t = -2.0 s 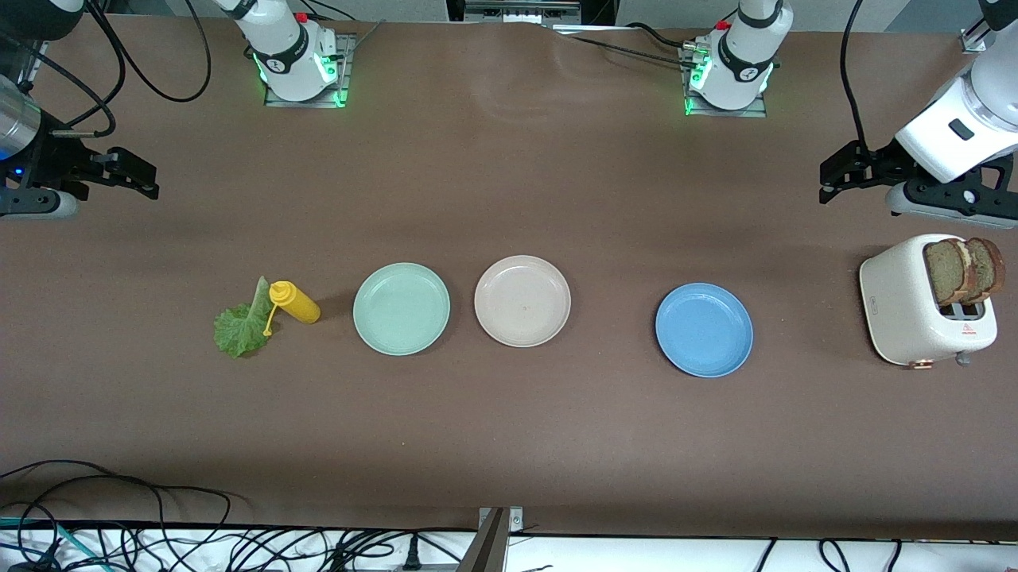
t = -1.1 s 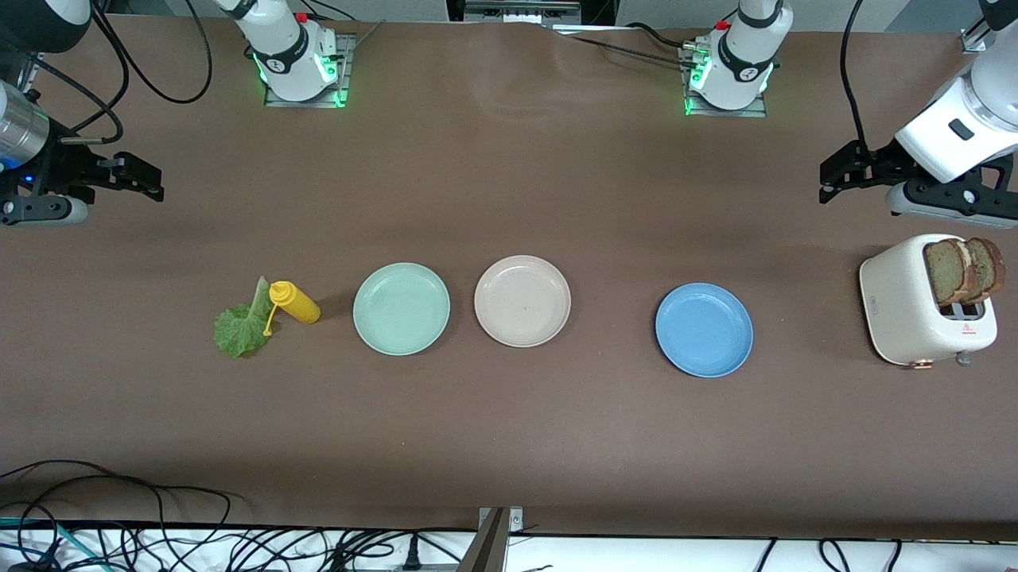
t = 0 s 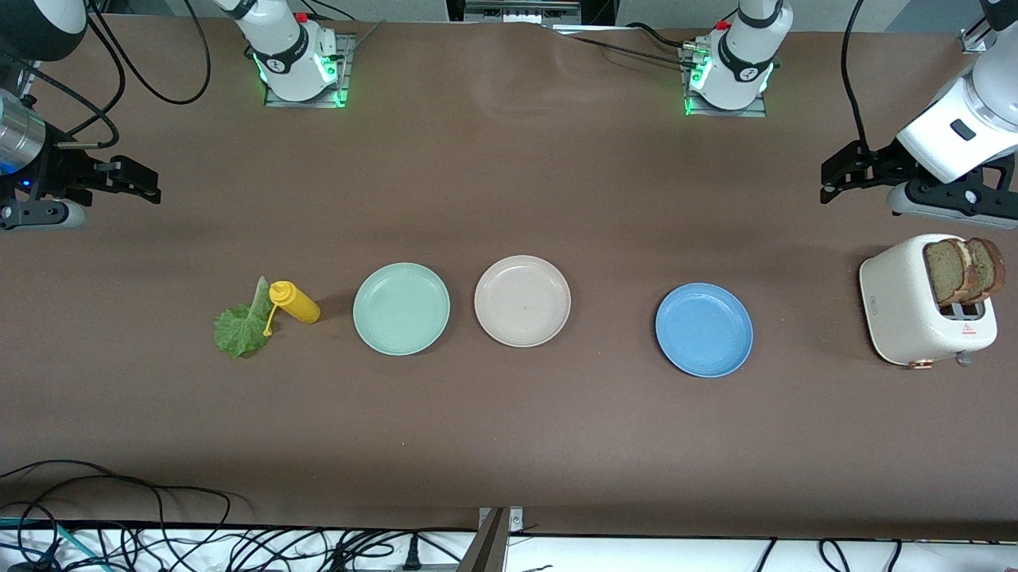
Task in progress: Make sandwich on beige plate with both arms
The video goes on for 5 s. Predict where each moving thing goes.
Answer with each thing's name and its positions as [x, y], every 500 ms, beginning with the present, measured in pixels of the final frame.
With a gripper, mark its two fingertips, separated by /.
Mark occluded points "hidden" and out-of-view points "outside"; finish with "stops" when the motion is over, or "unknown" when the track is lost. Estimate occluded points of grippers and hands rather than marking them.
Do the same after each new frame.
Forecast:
robot's left gripper: [825, 197]/[890, 208] [825, 197]/[890, 208] [825, 194]/[891, 206] [863, 204]/[927, 209] [932, 245]/[988, 246] [935, 273]/[991, 276] [939, 268]/[995, 273] [931, 263]/[980, 263] [943, 257]/[953, 257] [968, 245]/[975, 245] [964, 235]/[969, 235]
robot's right gripper: [92, 200]/[155, 198] [93, 200]/[155, 197] [92, 203]/[154, 202] [108, 232]/[164, 233] [139, 260]/[189, 262] [170, 284]/[215, 286] [194, 299]/[236, 301] [217, 308]/[256, 311] [225, 309]/[263, 312] [234, 310]/[256, 312] [234, 314]/[241, 314]

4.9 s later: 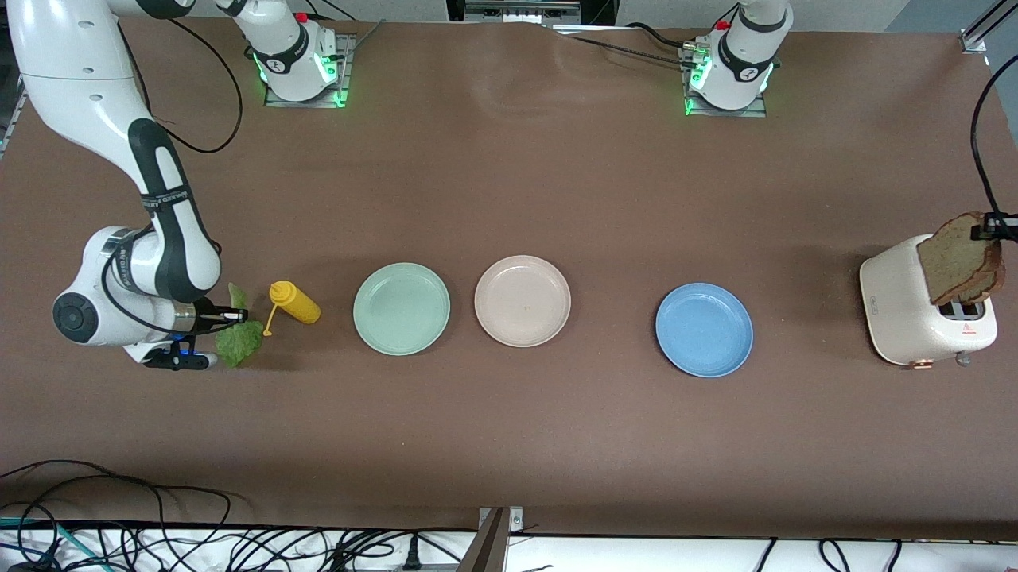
brown bread slice: [958, 259] [819, 261] [631, 262] [545, 299] [529, 300] stops
green lettuce leaf: [237, 331] [202, 328] [174, 316] [190, 307] [239, 300] [289, 288] [342, 287] [395, 291] [448, 296] [484, 303] [519, 309]
robot's left gripper: [974, 233]/[979, 234] [837, 235]/[842, 237] [648, 238]/[651, 241] [561, 281]/[564, 283] [545, 287]/[547, 288] [541, 284]/[547, 289] [563, 295]/[584, 312] [607, 309]/[632, 328] [678, 302]/[718, 325] [756, 274]/[813, 295] [814, 206]/[882, 220]
robot's right gripper: [235, 314]/[243, 314] [201, 309]/[204, 309] [172, 295]/[175, 295] [188, 285]/[191, 285] [241, 276]/[245, 276] [295, 263]/[298, 263] [341, 259]/[344, 260] [400, 262]/[403, 263] [458, 273]/[461, 274] [505, 286]/[508, 287] [531, 290]/[533, 290]

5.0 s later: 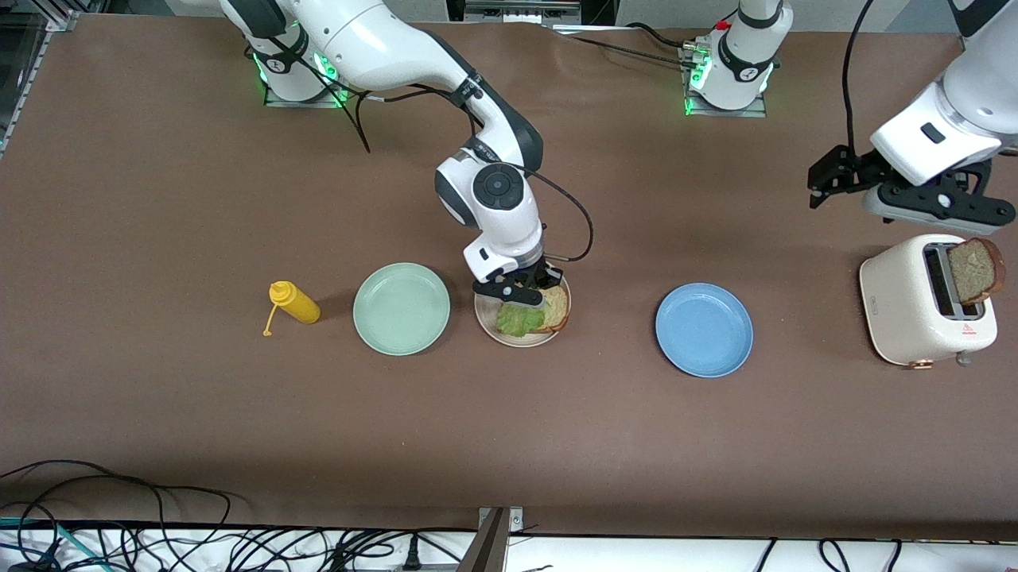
robot's right gripper: [531, 290]/[534, 290] [521, 289]/[545, 294] [498, 287]/[541, 298] [423, 289]/[471, 298] [347, 281]/[400, 283] [270, 269]/[325, 259] [221, 266]/[273, 245] [215, 278]/[260, 248] [210, 282]/[247, 246] [216, 285]/[247, 246] [230, 293]/[255, 254]

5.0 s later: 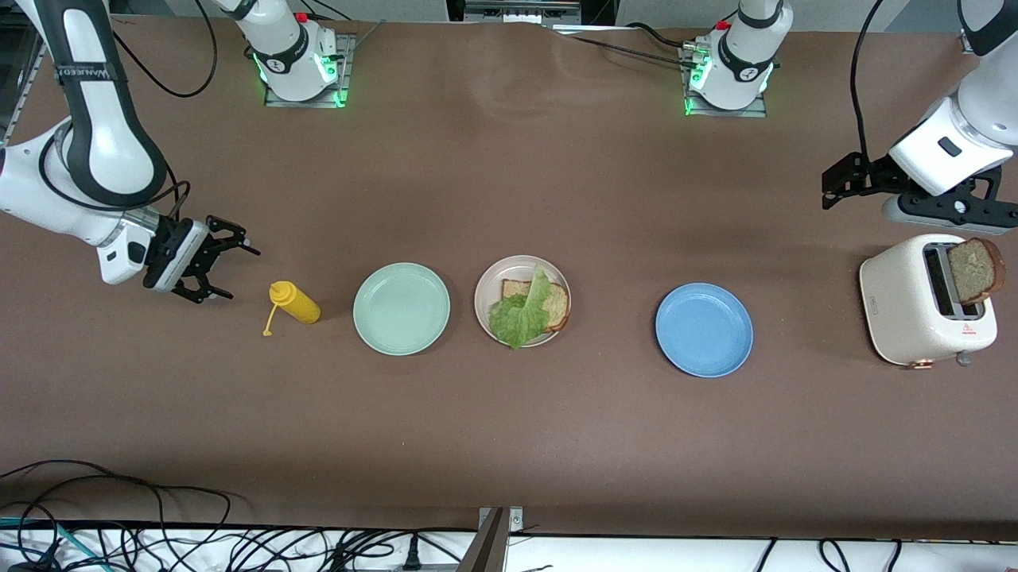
yellow mustard bottle: [294, 302] [294, 302] [294, 302] [294, 302] [294, 302] [294, 302] [298, 305] [312, 311] [334, 318] [353, 324] [399, 315]
robot's right gripper: [231, 294]/[256, 255] [249, 301]/[269, 261] [260, 313]/[277, 273] [268, 323]/[285, 283] [282, 323]/[298, 283] [295, 324]/[309, 284] [305, 322]/[314, 297] [324, 322]/[329, 308] [347, 324]/[350, 317] [359, 328]/[363, 320] [390, 319]/[395, 312]

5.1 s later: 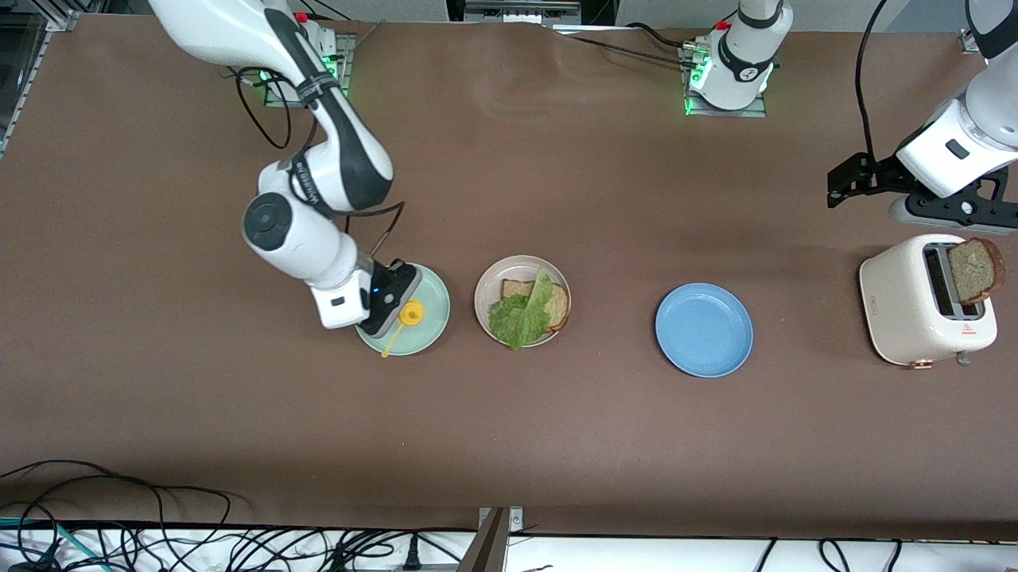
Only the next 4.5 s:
yellow mustard bottle: [410, 313] [457, 291] [468, 280] [462, 272] [461, 265] [461, 265] [460, 265] [457, 267] [438, 276] [422, 284]
robot's right gripper: [402, 313]/[407, 306] [452, 287]/[457, 280] [458, 284]/[463, 277] [462, 278]/[466, 272] [462, 263]/[466, 257] [460, 262]/[462, 255] [456, 261]/[457, 254] [459, 263]/[461, 255] [436, 273]/[439, 265] [393, 280]/[396, 271]

